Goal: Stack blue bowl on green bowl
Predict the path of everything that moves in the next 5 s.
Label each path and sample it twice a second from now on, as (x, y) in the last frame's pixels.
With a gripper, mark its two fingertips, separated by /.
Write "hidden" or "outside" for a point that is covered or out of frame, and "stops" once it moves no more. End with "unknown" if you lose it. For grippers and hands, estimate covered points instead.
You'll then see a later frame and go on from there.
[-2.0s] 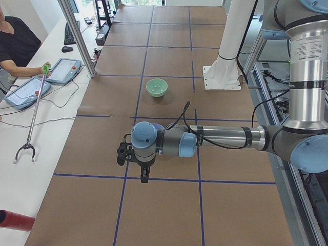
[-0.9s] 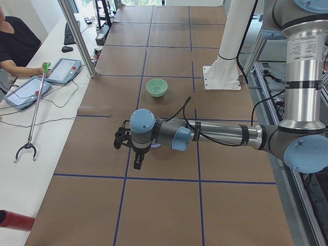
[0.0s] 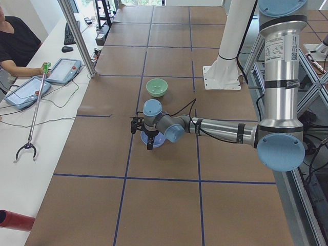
blue bowl: (153, 136) (153, 136) (153, 136) (153, 135) (153, 129) (152, 122) (153, 108) (154, 92) (154, 76) (156, 81) (156, 83)
robot gripper: (150, 150)/(151, 143) (151, 152)/(152, 146) (151, 153)/(152, 148) (152, 150)/(152, 147) (150, 143)/(151, 140) (148, 135)/(149, 133) (151, 120)/(152, 117) (154, 103)/(155, 100) (158, 86)/(158, 84) (158, 88)/(158, 86) (154, 90)/(155, 87)

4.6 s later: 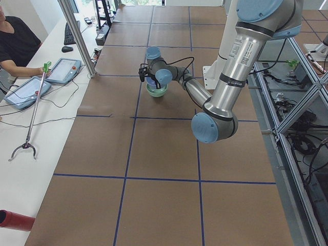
robot gripper: (158, 89)/(158, 87) (153, 90)/(154, 87) (148, 91)/(149, 88) (138, 110)/(141, 107) (127, 135)/(130, 134) (135, 155)/(138, 152) (144, 176)/(146, 171) (149, 187)/(150, 182) stops

